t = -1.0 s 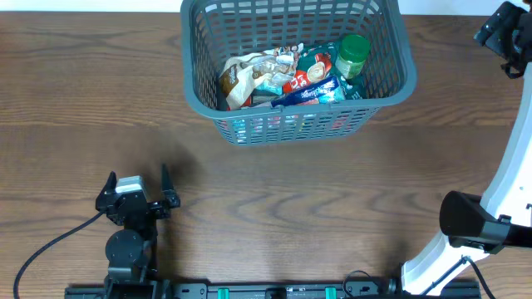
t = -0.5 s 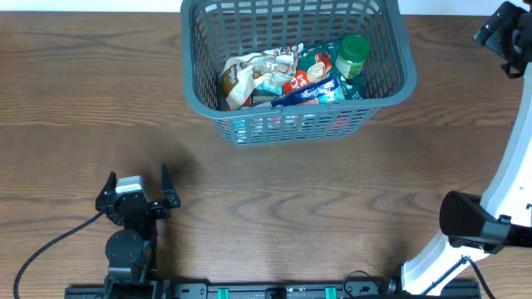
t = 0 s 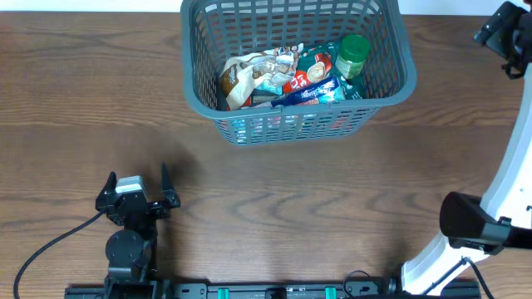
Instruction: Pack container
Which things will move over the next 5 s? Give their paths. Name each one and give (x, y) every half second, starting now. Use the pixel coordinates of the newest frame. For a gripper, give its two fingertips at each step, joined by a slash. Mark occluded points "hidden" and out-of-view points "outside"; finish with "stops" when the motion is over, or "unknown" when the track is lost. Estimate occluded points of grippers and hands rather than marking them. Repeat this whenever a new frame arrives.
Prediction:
right gripper: outside outside (520, 60)/(530, 65) (497, 101)/(530, 103) (436, 131)/(511, 130) (394, 151)/(470, 145) (383, 154)/(455, 147) (377, 155)/(447, 148) (372, 157)/(439, 149) (370, 158)/(436, 149) (378, 154)/(442, 152)

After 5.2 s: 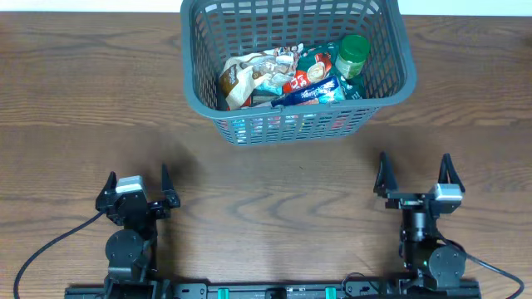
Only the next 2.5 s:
right gripper: (383, 152)/(446, 154) (374, 161)/(432, 164) (372, 163)/(429, 166) stops

